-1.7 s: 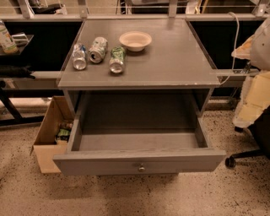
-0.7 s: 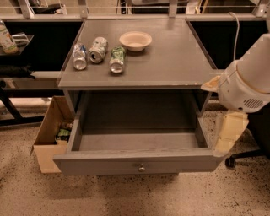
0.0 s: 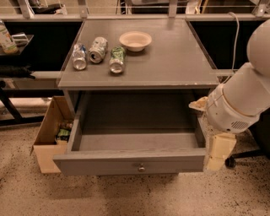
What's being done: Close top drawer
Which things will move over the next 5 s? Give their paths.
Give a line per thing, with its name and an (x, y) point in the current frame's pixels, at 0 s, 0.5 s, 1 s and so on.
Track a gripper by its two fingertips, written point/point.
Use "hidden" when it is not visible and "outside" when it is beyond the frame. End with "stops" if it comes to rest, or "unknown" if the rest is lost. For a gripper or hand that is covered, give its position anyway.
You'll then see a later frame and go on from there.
robot gripper with yellow fingers: (189, 105)/(212, 169) (184, 124)/(208, 191) (181, 153)/(198, 201) (181, 185)/(188, 202) (184, 196)/(186, 202) (185, 194)/(187, 200) (187, 185)/(189, 190) (188, 172)/(189, 178) (187, 165)/(189, 171) stops

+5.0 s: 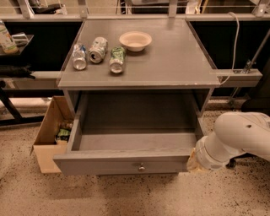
gray wooden drawer: (139, 133) (139, 132) (139, 128) (138, 123) (138, 122) (138, 121) (138, 119) (138, 117) (138, 115) (138, 113) (138, 112)
robot gripper with yellow fingers: (187, 165)/(189, 170) (187, 161)/(194, 182) (186, 154)/(195, 183) (184, 147)/(194, 179) (183, 148)/(189, 167) (182, 150)/(184, 155) (182, 146)/(184, 150) (182, 141)/(184, 145) (183, 137)/(185, 141) (183, 134)/(185, 139) (185, 131)/(186, 142)

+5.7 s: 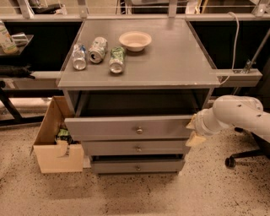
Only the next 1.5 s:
gray wooden drawer: (138, 110) (137, 108) (137, 106) (137, 105)
robot gripper with yellow fingers: (186, 127)/(187, 145) (186, 119)/(188, 148) (185, 111)/(190, 150) (185, 106)/(191, 152)

